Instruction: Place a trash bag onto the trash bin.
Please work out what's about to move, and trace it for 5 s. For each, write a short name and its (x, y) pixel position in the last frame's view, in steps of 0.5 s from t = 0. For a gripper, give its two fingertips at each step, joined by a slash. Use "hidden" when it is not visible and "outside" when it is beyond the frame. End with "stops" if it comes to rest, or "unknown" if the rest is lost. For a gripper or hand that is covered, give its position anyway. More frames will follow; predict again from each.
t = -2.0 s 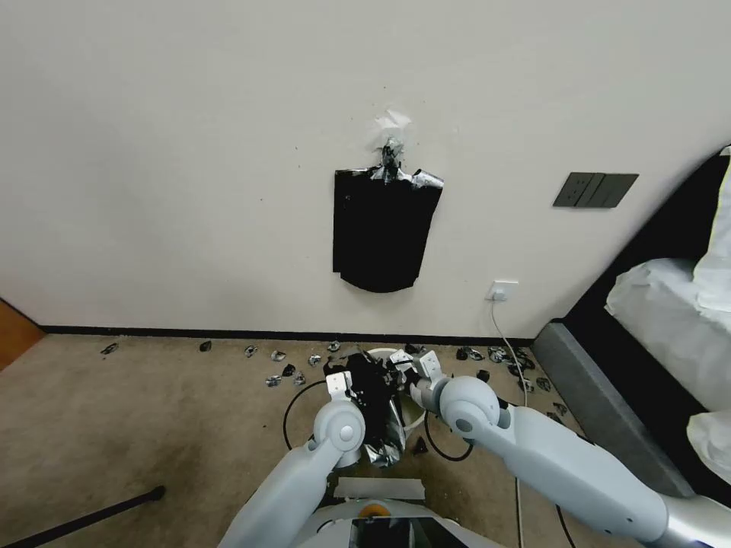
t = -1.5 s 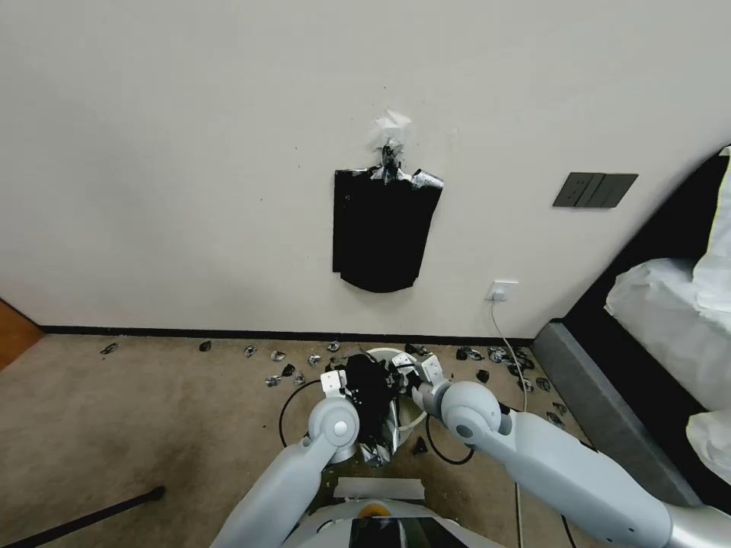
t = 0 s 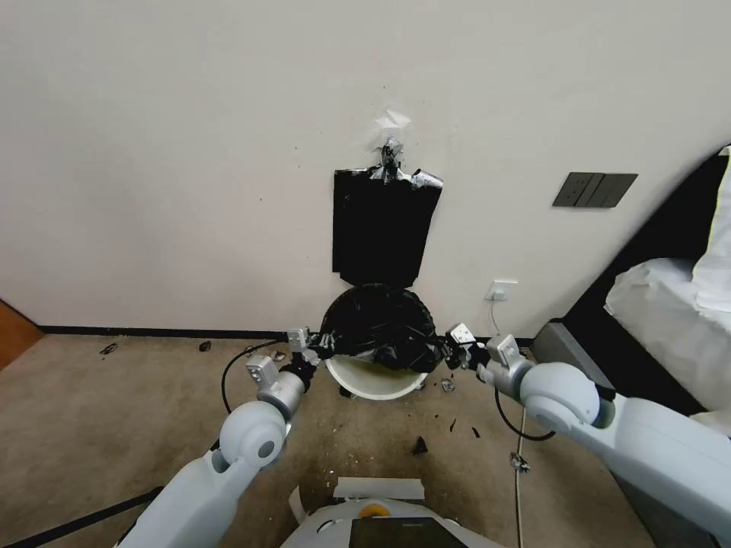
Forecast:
black trash bag: (379, 329) (371, 337) (365, 337) (361, 340) (367, 344) (372, 346) (374, 347) (376, 352) (380, 362) (384, 371) (383, 372)
white round trash bin: (378, 345) (365, 347) (360, 348) (355, 352) (361, 356) (366, 357) (369, 358) (372, 362) (378, 366) (384, 371) (383, 371)
robot's left gripper: (335, 322)/(335, 322) (327, 332)/(327, 332) (322, 340)/(322, 340) (318, 342)/(318, 342) (323, 345)/(323, 345) (327, 345)/(327, 345) (329, 345)/(329, 345) (329, 345)/(329, 345) (334, 356)/(334, 355) (341, 367)/(342, 367) (341, 371)/(341, 371)
robot's right gripper: (429, 341)/(428, 341) (409, 352)/(409, 352) (442, 344)/(422, 351) (447, 335)/(411, 353) (409, 362)/(381, 395) (414, 358)/(388, 390) (406, 367)/(387, 392) (395, 383)/(393, 386) (376, 429)/(376, 429) (386, 429)/(386, 429) (399, 428)/(399, 428)

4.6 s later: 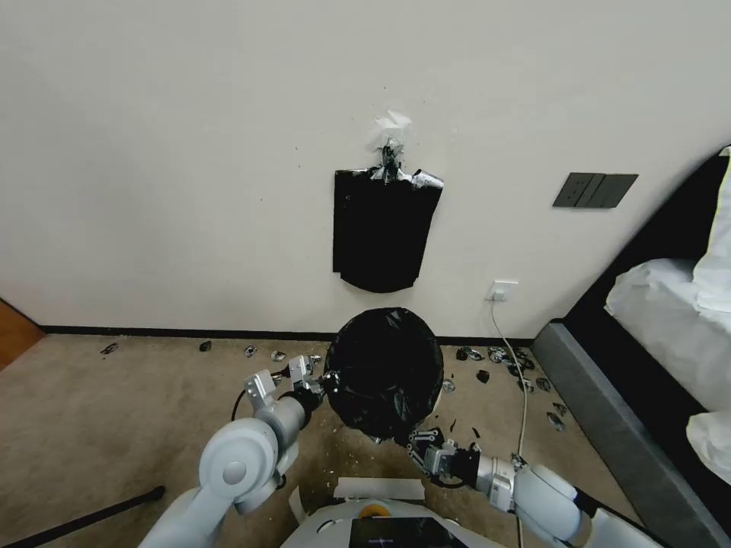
black trash bag: (385, 373) (383, 371) (377, 369) (362, 359) (380, 369) (396, 380) (402, 390) (405, 395) (408, 399) stops
white round trash bin: (385, 372) (383, 371) (377, 368) (362, 360) (380, 370) (396, 381) (402, 391) (405, 395) (408, 399) stops
robot's left gripper: (343, 368)/(343, 368) (341, 372)/(342, 371) (335, 368)/(336, 368) (323, 353)/(323, 353) (340, 353)/(340, 353) (354, 362)/(354, 362) (357, 372)/(358, 372) (359, 374)/(359, 374) (363, 378)/(363, 378) stops
robot's right gripper: (385, 432)/(385, 432) (399, 427)/(399, 428) (409, 426)/(402, 443) (414, 411)/(393, 440) (397, 392)/(390, 397) (376, 381)/(376, 382) (377, 382)/(377, 382) (383, 381)/(383, 381) (383, 380)/(383, 380) (387, 378)/(387, 378) (389, 381)/(389, 381)

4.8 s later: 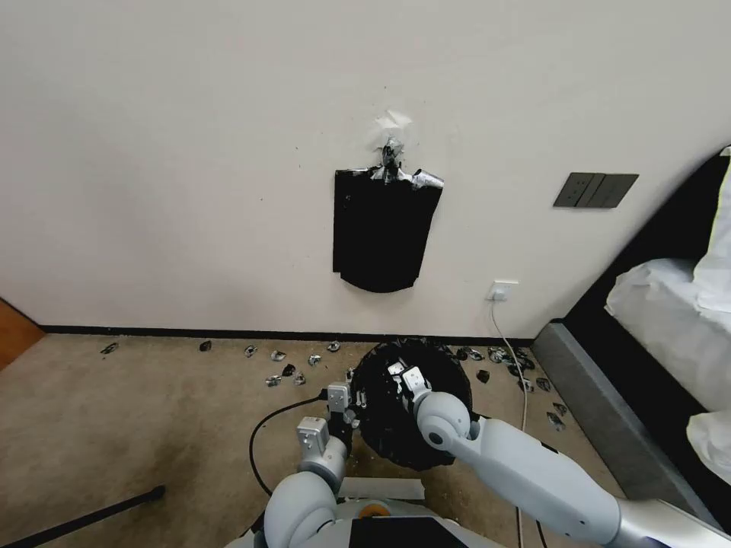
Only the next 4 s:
black trash bag: (412, 404) (407, 403) (401, 401) (396, 399) (391, 401) stops
white round trash bin: (412, 404) (407, 403) (401, 402) (396, 400) (390, 401) stops
robot's left gripper: (363, 378)/(364, 378) (365, 382)/(366, 382) (360, 386)/(360, 386) (354, 392)/(354, 392) (352, 400)/(352, 400) (344, 400)/(352, 396) (326, 384)/(353, 378) (281, 368)/(320, 369) (260, 394)/(305, 393)
robot's right gripper: (388, 379)/(388, 379) (390, 381)/(389, 381) (392, 377)/(387, 380) (413, 380)/(390, 394) (428, 389)/(395, 410) (430, 383)/(396, 403) (435, 367)/(400, 383) (462, 350)/(425, 359) (502, 378)/(459, 381)

